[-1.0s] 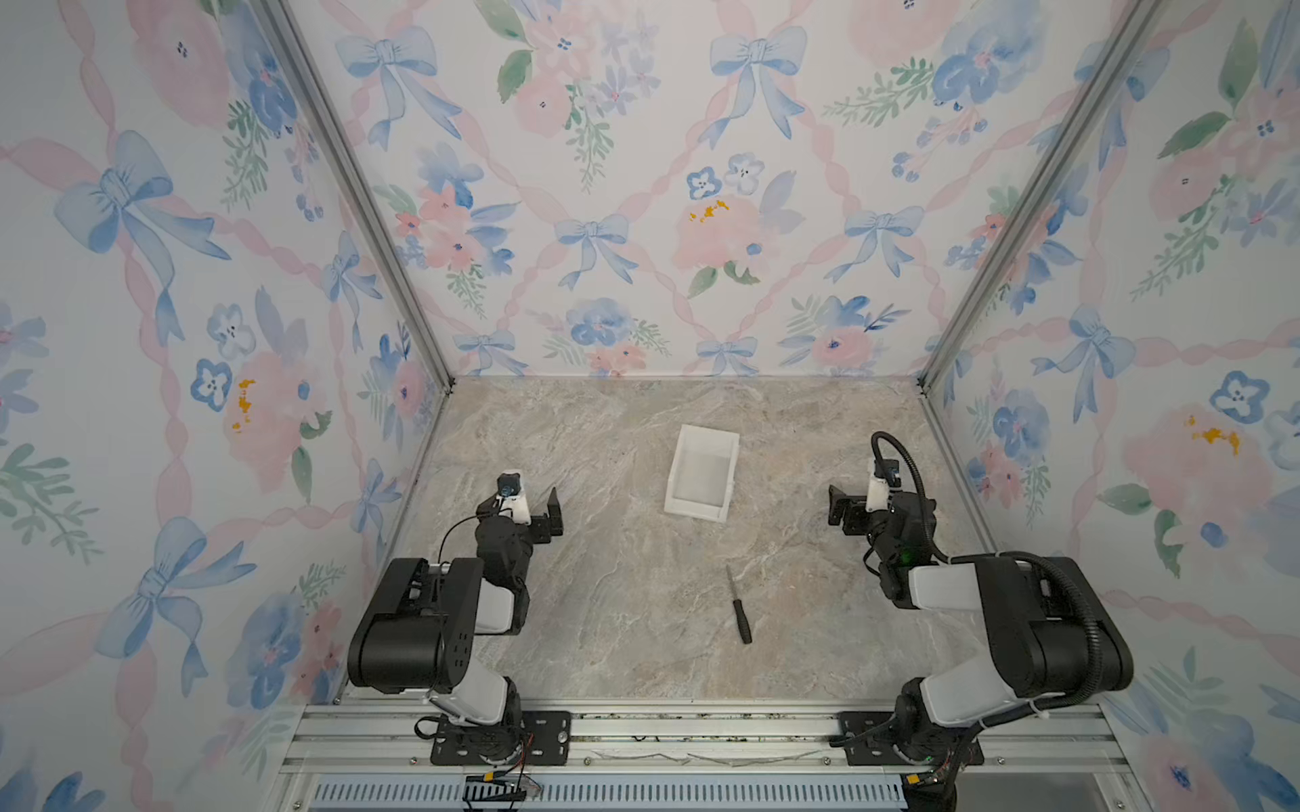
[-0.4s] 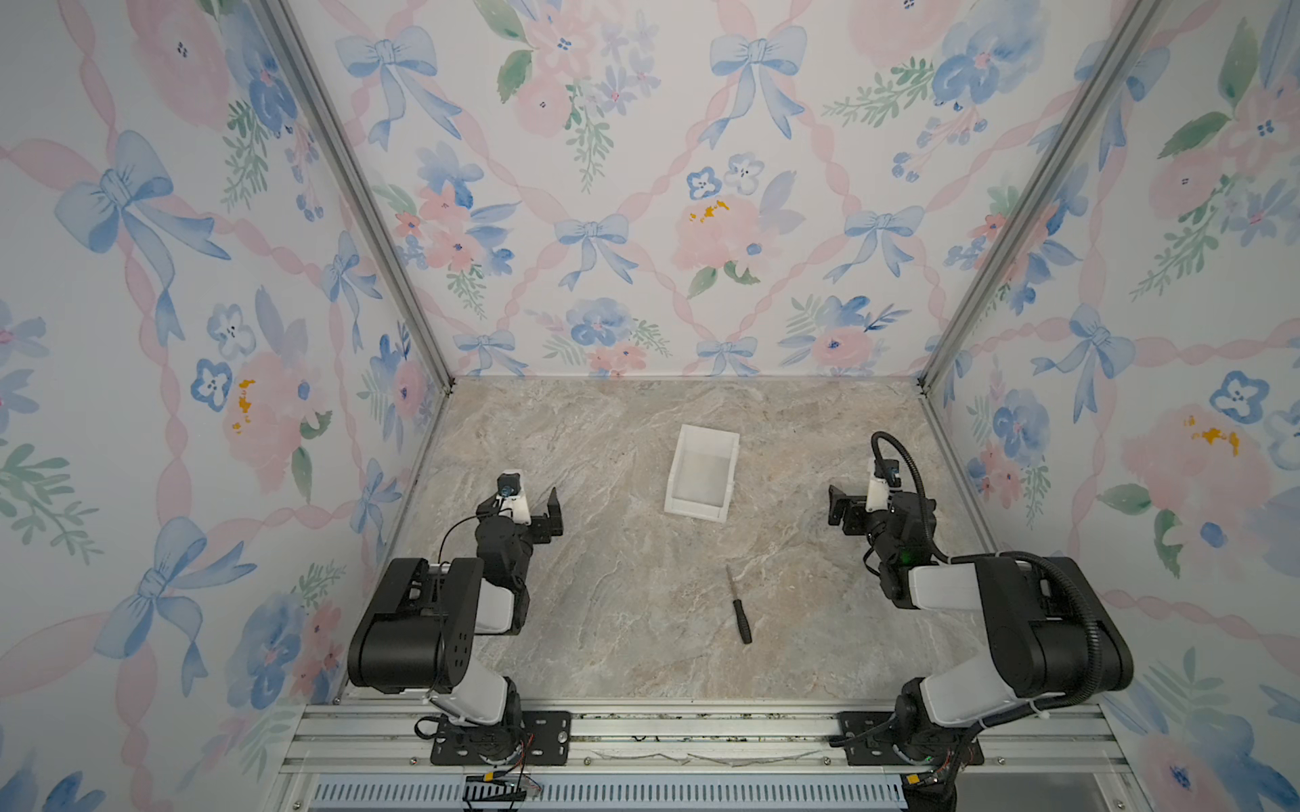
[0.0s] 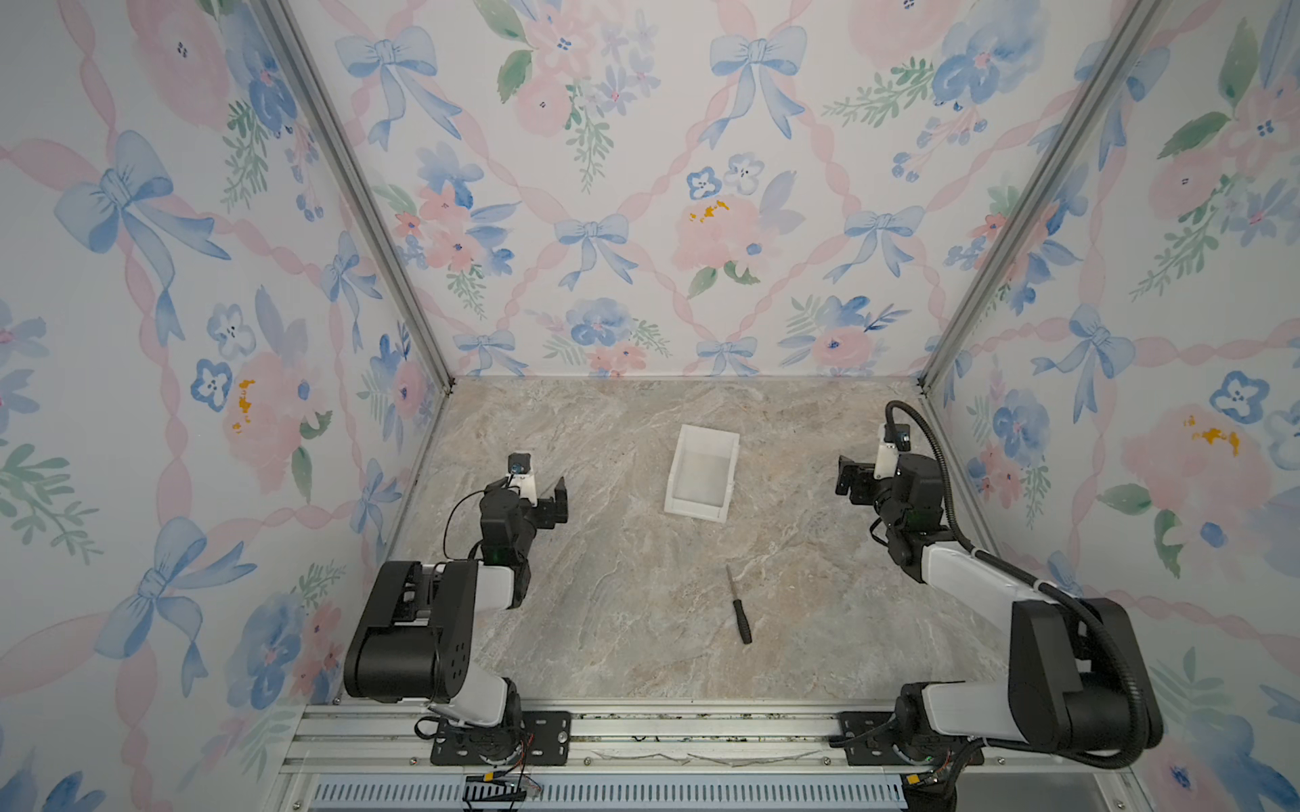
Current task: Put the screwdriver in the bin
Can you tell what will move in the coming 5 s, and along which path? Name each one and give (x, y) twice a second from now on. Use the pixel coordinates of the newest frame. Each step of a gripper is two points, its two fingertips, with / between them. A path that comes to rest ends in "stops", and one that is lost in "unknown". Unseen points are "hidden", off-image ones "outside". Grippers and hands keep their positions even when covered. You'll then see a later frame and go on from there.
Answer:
black-handled screwdriver: (739, 607) (739, 607) (739, 607) hidden hidden hidden hidden (729, 507) hidden hidden hidden
left gripper: (563, 475)/(528, 475) (580, 470)/(548, 460) (591, 497)/(563, 484) (591, 502)/(563, 489) (591, 502)/(563, 488) (593, 496)/(564, 484) (593, 494)/(565, 482) stops
right gripper: (841, 457)/(871, 457) (768, 540)/(797, 529) (734, 638)/(761, 628) (730, 638)/(757, 631) (732, 633)/(753, 629) (736, 632)/(750, 629) (739, 604)/(751, 602) (731, 540)/(743, 538) (713, 508)/(725, 506) (694, 489)/(706, 487) (690, 486)/(703, 484)

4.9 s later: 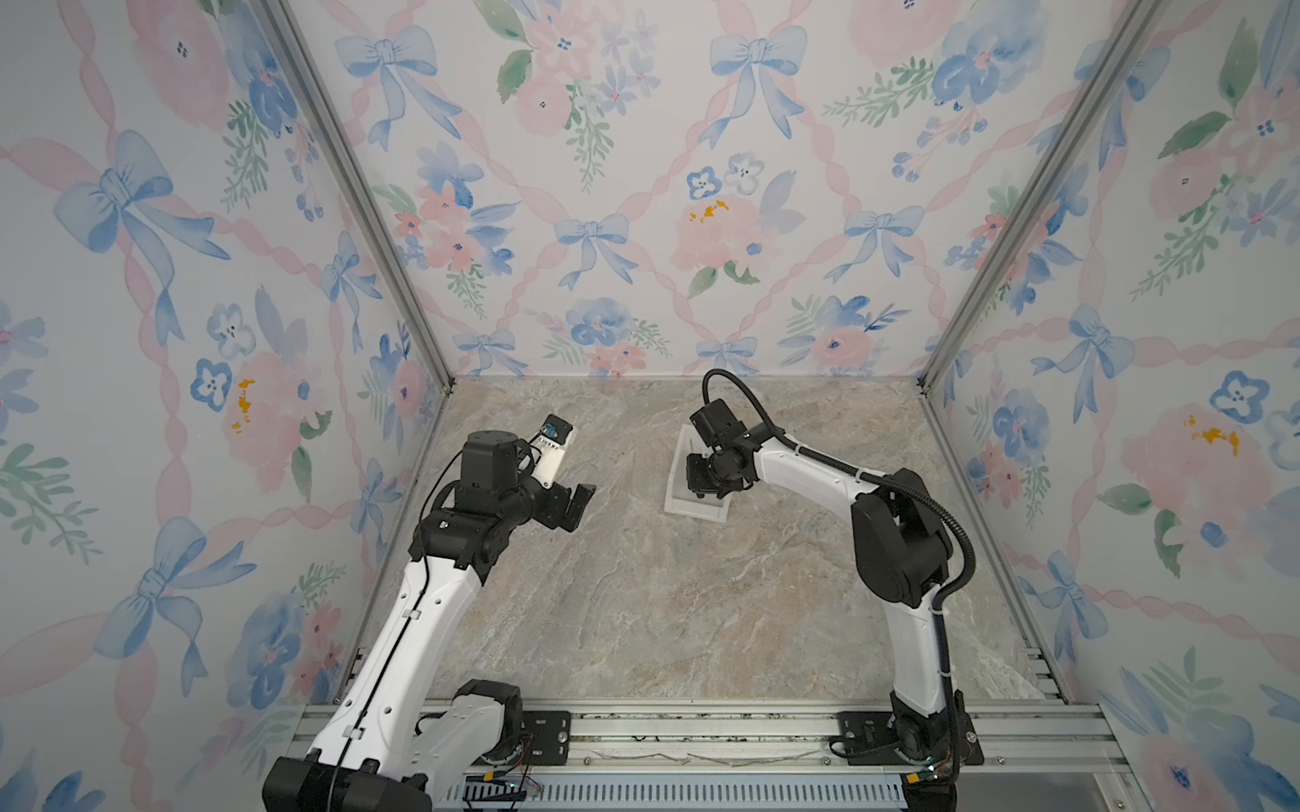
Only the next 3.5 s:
left gripper: (597, 485)/(569, 473) (598, 486)/(570, 473) (598, 486)/(569, 472) (586, 487)/(557, 477) (564, 496)/(532, 491) (550, 497)/(516, 496) stops
right gripper: (691, 485)/(703, 483) (688, 488)/(705, 486) (693, 465)/(715, 463) (733, 440)/(759, 438) (810, 468)/(839, 467) (849, 483)/(880, 485) (844, 488)/(875, 490) (836, 486)/(867, 487)

